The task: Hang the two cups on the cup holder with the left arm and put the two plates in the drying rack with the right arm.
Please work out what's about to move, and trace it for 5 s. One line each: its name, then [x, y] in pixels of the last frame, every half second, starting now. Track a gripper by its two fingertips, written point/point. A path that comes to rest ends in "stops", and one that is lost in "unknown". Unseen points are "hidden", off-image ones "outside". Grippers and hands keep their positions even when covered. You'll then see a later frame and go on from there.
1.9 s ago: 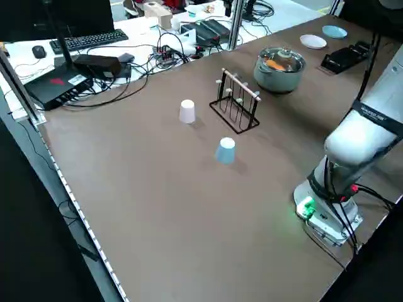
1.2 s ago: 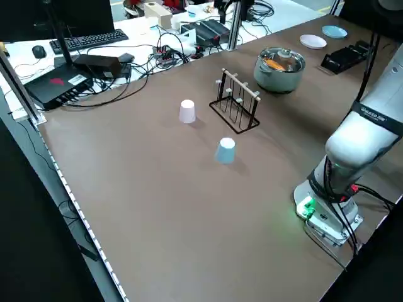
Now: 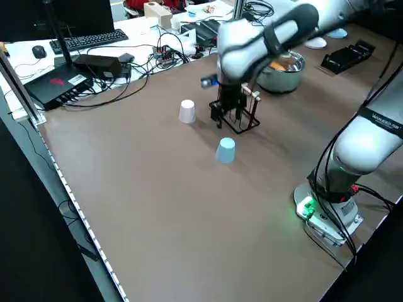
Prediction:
blue cup: [225, 151] [226, 151] [226, 151] [226, 149] [218, 134] [216, 119] [219, 103] [223, 88] [225, 82] [226, 84] [228, 92]
blue plate: [334, 31] hidden hidden hidden hidden [337, 31] [343, 29] [349, 27] [355, 28] [363, 32] [366, 36]
left gripper: [219, 128]/[238, 123] [220, 135]/[236, 129] [220, 143]/[234, 136] [220, 149]/[232, 141] [212, 133]/[224, 125] [209, 118]/[220, 110] [213, 103]/[223, 95] [218, 88]/[225, 79] [220, 82]/[227, 74] [222, 85]/[227, 76] [221, 87]/[226, 77]
right gripper: outside outside outside [344, 27]/[347, 36] [343, 30]/[346, 35] [346, 31]/[348, 34] [352, 28]/[354, 31] [358, 26]/[359, 29] [363, 25]/[365, 28] [367, 26]/[369, 28] [369, 28]/[372, 30]

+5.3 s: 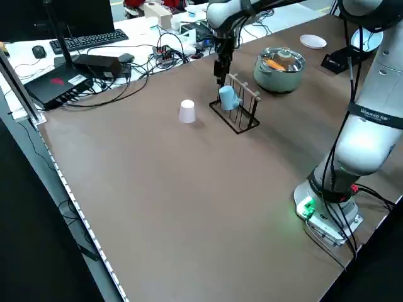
white cup: [187, 111] [187, 111] [187, 111] [186, 109] [185, 106] [183, 103] [195, 93] [208, 83] [217, 76] [217, 82] [216, 85]
blue plate: [366, 38] hidden hidden hidden hidden hidden hidden hidden [363, 45] stops
left gripper: [220, 87]/[224, 77] [202, 97]/[212, 88] [185, 106]/[201, 100] [182, 106]/[197, 100] [181, 105]/[194, 99] [180, 104]/[191, 98] [192, 94]/[201, 87] [206, 84]/[212, 76] [216, 78]/[220, 69] [216, 82]/[220, 73] [211, 71]/[221, 63]
right gripper: [369, 30]/[372, 31] [367, 31]/[372, 33] [364, 33]/[371, 34] [355, 32]/[361, 35] [344, 31]/[350, 36] [333, 30]/[338, 38] [329, 34]/[334, 41] [325, 38]/[330, 44] [322, 41]/[327, 45] [324, 40]/[326, 42] [332, 32]/[334, 34]

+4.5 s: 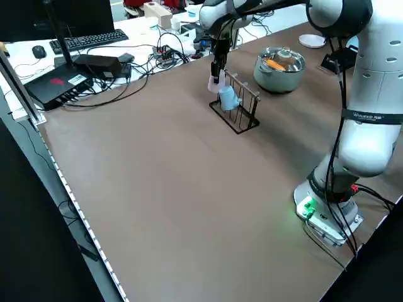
white plate: [312, 41] hidden hidden hidden hidden hidden [361, 40] [360, 44] stops
left gripper: [216, 83]/[220, 74] [212, 71]/[221, 64] [207, 60]/[222, 54] [206, 48]/[224, 44] [214, 36]/[231, 33] [222, 25]/[238, 22] [228, 16]/[243, 14] stops
right gripper: [324, 40]/[326, 43] [331, 32]/[333, 35] [339, 24]/[341, 27] [346, 18]/[349, 21] [353, 21]/[355, 23] [359, 23]/[362, 25] [363, 26]/[366, 28] [358, 30]/[365, 29] [355, 31]/[364, 30] [354, 27]/[364, 25] outside

